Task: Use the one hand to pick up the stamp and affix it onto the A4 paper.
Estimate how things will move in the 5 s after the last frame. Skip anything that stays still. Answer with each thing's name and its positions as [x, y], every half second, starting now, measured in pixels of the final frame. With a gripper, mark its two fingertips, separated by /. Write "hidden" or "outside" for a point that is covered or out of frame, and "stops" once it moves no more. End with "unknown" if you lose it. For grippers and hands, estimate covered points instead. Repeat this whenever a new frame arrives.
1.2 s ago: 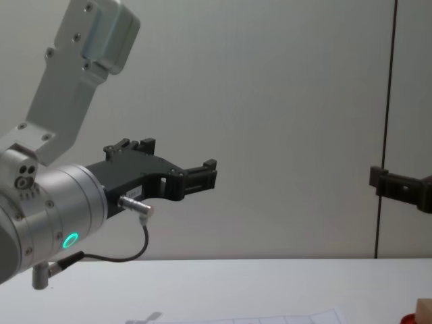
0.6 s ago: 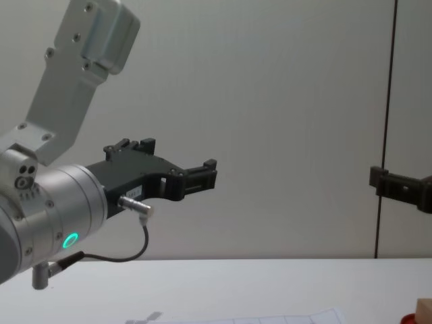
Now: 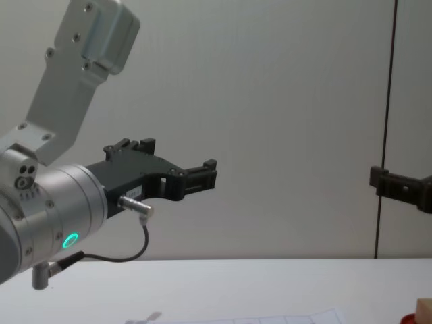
wooden stamp: [429, 315] [429, 315] [429, 315] [429, 315] [429, 315] [429, 315] [426, 308] [413, 299] [371, 301] [328, 303] hidden
right gripper: [374, 176]/[431, 161] [392, 201]/[431, 186] [406, 236]/[431, 223] [408, 269]/[431, 258] [407, 296]/[431, 286] [414, 310]/[431, 302] [418, 305]/[431, 299] [407, 294]/[424, 290] [364, 297]/[383, 291] [321, 299]/[342, 293] outside

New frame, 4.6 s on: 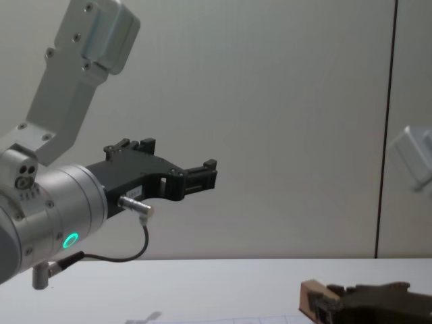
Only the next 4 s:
wooden stamp: [320, 304] hidden hidden hidden hidden [322, 294] [342, 260] [400, 260] [427, 282]
right gripper: [312, 300]/[333, 293] outside outside outside outside [315, 290]/[338, 284] [335, 255]/[358, 250] [392, 253]/[415, 249] outside

